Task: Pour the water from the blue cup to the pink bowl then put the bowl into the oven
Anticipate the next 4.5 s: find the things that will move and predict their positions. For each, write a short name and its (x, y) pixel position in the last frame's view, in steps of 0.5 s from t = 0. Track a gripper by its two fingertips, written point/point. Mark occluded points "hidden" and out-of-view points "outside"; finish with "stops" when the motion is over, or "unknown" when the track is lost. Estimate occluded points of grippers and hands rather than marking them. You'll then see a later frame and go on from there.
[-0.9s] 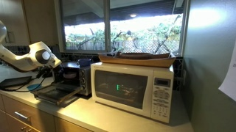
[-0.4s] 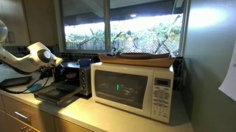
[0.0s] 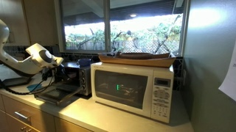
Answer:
gripper: (71, 80)/(69, 75) (71, 80)/(69, 75) (72, 75)/(67, 71) (72, 73)/(66, 70) (70, 74)/(63, 71) (69, 73)/(61, 71) (65, 75)/(56, 73) (60, 81)/(51, 79) (60, 85)/(51, 81) (53, 79)/(43, 75)

